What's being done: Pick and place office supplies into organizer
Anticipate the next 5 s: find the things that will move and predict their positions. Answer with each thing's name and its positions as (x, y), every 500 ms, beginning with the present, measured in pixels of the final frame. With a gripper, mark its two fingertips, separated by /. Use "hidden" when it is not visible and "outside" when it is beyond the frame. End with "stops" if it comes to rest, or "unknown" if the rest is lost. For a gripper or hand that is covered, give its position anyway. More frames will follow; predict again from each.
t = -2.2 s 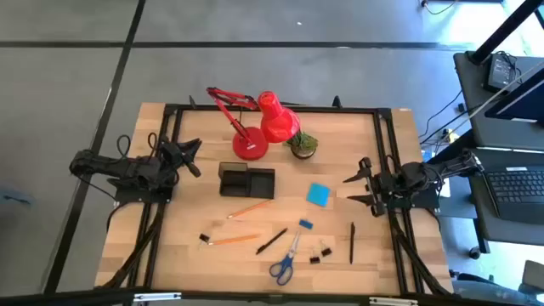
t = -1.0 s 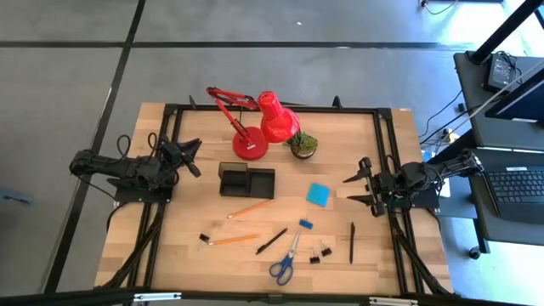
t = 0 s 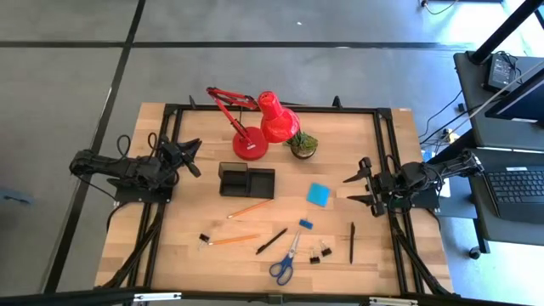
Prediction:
robot's left gripper: (200, 140)/(202, 141) (200, 140)/(202, 141) (200, 140)/(202, 141) (200, 140)/(202, 141) (200, 140)/(202, 141) (200, 140)/(202, 141) (205, 145)/(209, 151) (207, 147)/(211, 155) (207, 148)/(211, 156) (212, 156)/(214, 165) (227, 173)/(226, 184)

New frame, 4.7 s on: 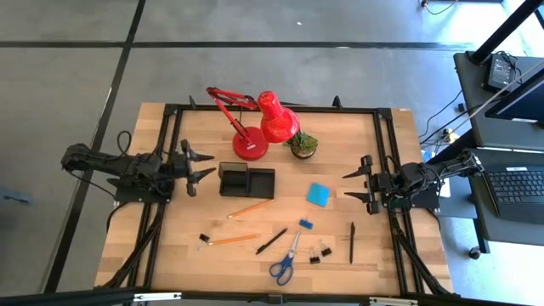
robot's left gripper: (216, 159)/(217, 169) (226, 181)/(225, 191) (224, 188)/(225, 199) (213, 205)/(218, 215) (201, 230)/(210, 237) stops

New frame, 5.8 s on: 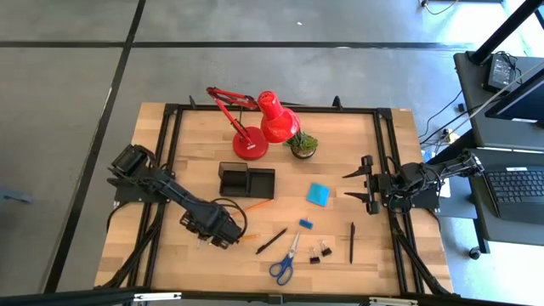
robot's left gripper: (199, 233)/(212, 241) (198, 234)/(213, 240) (197, 235)/(211, 241) (197, 237)/(211, 242) (200, 237)/(209, 241) (202, 237)/(209, 241) (210, 225)/(217, 230) (229, 191)/(236, 195) (230, 181)/(237, 186) stops

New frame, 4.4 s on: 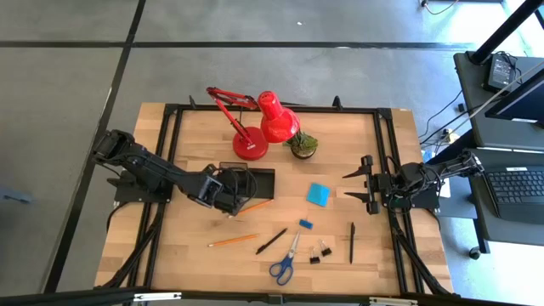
robot's left gripper: (231, 181)/(236, 188) (232, 180)/(235, 188) (232, 181)/(235, 189) (231, 181)/(235, 191) (235, 197)/(238, 206) (240, 208)/(244, 217) (233, 220)/(238, 228) (230, 213)/(234, 222) stops

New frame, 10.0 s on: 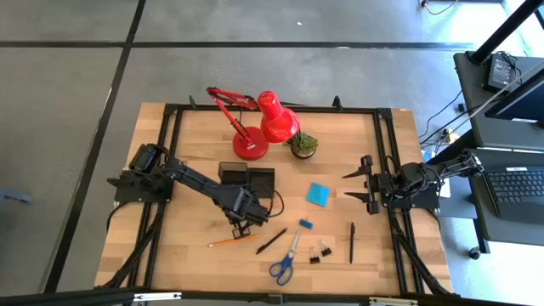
orange pencil: hidden hidden hidden (249, 190) (242, 175) (236, 161) (236, 155) (237, 154) hidden hidden hidden
robot's left gripper: (237, 215)/(237, 216) (226, 212)/(226, 213) (226, 205)/(226, 205) (226, 189)/(226, 189) (214, 176)/(214, 177) (214, 159)/(214, 160) (215, 138)/(214, 139) (220, 124)/(219, 124) (228, 126)/(227, 126) (234, 132)/(233, 132) (237, 140)/(236, 140)

